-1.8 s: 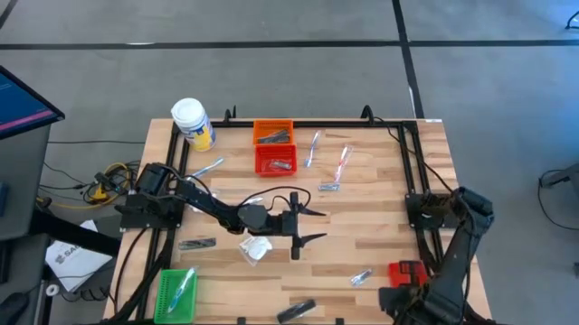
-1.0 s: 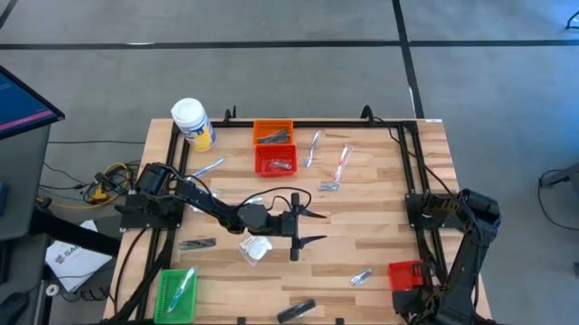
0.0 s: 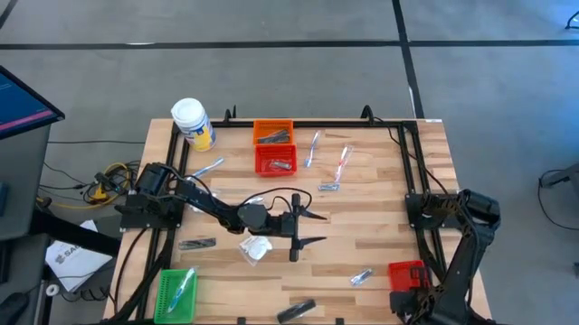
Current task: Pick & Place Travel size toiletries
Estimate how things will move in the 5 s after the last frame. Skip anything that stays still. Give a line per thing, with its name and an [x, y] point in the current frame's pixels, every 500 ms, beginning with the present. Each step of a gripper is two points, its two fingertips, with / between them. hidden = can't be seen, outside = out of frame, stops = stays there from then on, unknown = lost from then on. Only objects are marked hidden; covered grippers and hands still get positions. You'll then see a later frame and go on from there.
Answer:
robot's right gripper: [419, 301]/[419, 299] [420, 300]/[421, 290] [419, 305]/[420, 289] [409, 299]/[411, 283] [399, 282]/[399, 281] [383, 270]/[383, 269] [400, 282]/[400, 281] [401, 279]/[401, 279] [410, 279]/[410, 279] [408, 293]/[408, 293] [409, 292]/[409, 292]

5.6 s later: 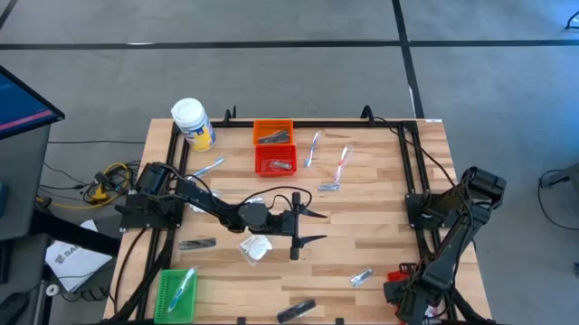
robot's left gripper: [327, 218]/[327, 236] [327, 218]/[327, 236] [327, 218]/[327, 236] [327, 218]/[327, 236] [327, 218]/[327, 235] [314, 201]/[316, 217] [268, 165]/[273, 181] [256, 173]/[263, 186] [273, 178]/[280, 190] [247, 167]/[256, 177] [216, 155]/[225, 162]
robot's right gripper: [410, 304]/[410, 304] [411, 309]/[411, 309] [414, 302]/[414, 302] [413, 293]/[413, 293] [387, 276]/[387, 276] [338, 229]/[338, 229] [330, 158]/[330, 158] [335, 159]/[335, 159] [337, 172]/[335, 164] stops

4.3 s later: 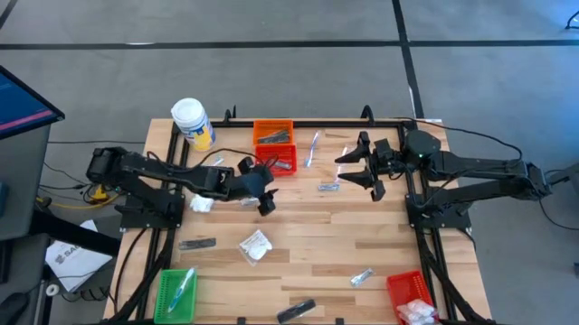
wrapped blue toothbrush: [204, 170] [204, 170] [204, 170] [205, 170] [205, 171] [210, 173] [212, 178] [219, 201] [222, 231] [198, 265] [190, 277]
robot's left gripper: [272, 176]/[278, 188] [224, 157]/[234, 165] [198, 161]/[207, 166] [205, 169]/[214, 174] [203, 169]/[212, 174] [211, 173]/[212, 173] [216, 175]/[216, 175] [217, 200]/[218, 200] [222, 233]/[222, 234] [199, 267]/[200, 267] [188, 277]/[188, 278]
robot's right gripper: [338, 175]/[335, 162] [338, 176]/[335, 161] [338, 177]/[334, 162] [338, 177]/[334, 162] [338, 177]/[334, 162] [338, 177]/[334, 162] [337, 177]/[334, 162] [337, 177]/[334, 162] [337, 177]/[334, 162] [338, 171]/[335, 155] [339, 154]/[338, 139]

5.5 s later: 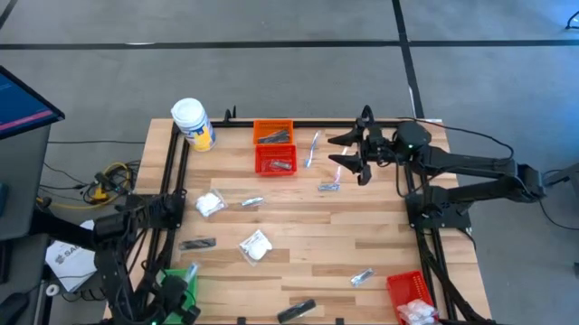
robot's left gripper: [179, 286]/[180, 286] [177, 280]/[177, 280] [175, 279]/[176, 280] [177, 281]/[177, 282] [175, 281]/[177, 283] [171, 280]/[177, 285] [178, 267]/[183, 271] [216, 235]/[216, 235] [232, 215]/[232, 215] [231, 202]/[231, 203] [244, 205]/[245, 206]
robot's right gripper: [328, 156]/[327, 142] [326, 163]/[324, 149] [326, 168]/[324, 153] [326, 168]/[324, 154] [326, 168]/[324, 154] [326, 168]/[324, 154] [326, 168]/[324, 154] [325, 170]/[323, 156] [325, 178]/[323, 165] [325, 183]/[323, 170] [326, 187]/[325, 175]

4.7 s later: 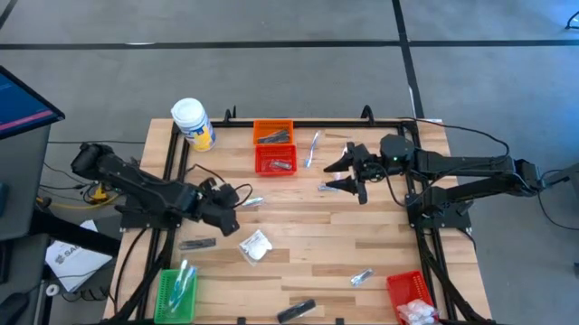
wrapped silver nail clipper: [252, 201] [252, 201] [252, 201] [252, 201] [252, 201] [252, 201] [254, 203] [254, 204] [258, 199] [271, 172] [278, 149]
robot's left gripper: [233, 204]/[233, 204] [249, 207]/[250, 207] [253, 204]/[253, 205] [253, 198]/[254, 198] [251, 191]/[254, 197] [252, 196]/[256, 207] [254, 200]/[258, 208] [255, 203]/[256, 205] [264, 196]/[265, 198] [275, 166]/[276, 168] [283, 148]/[284, 150]
robot's right gripper: [325, 184]/[324, 171] [328, 189]/[327, 177] [346, 189]/[342, 175] [346, 195]/[342, 181] [346, 195]/[342, 181] [346, 195]/[342, 181] [346, 195]/[342, 181] [346, 196]/[342, 181] [346, 196]/[342, 181] [346, 196]/[342, 181] [340, 197]/[336, 184]

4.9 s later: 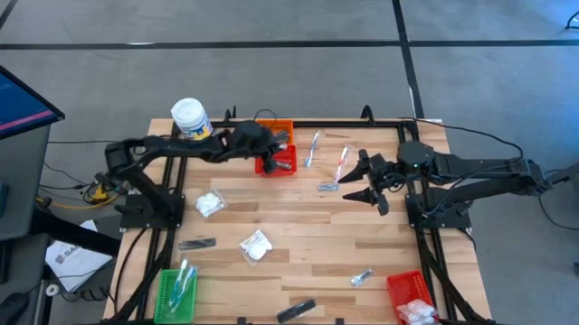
robot's left gripper: [281, 147]/[282, 149] [283, 155]/[283, 157] [283, 155]/[284, 159] [281, 147]/[283, 155] [283, 141]/[286, 150] [288, 174]/[288, 184] [280, 194]/[280, 204] [254, 188]/[254, 198] [250, 192]/[249, 203] stops
robot's right gripper: [342, 197]/[338, 183] [339, 198]/[335, 184] [339, 198]/[335, 184] [339, 198]/[335, 185] [339, 198]/[335, 185] [336, 208]/[333, 195] [329, 169]/[333, 160] [338, 142]/[338, 142] [337, 147]/[337, 147] [345, 149]/[345, 149] [349, 156]/[349, 156]

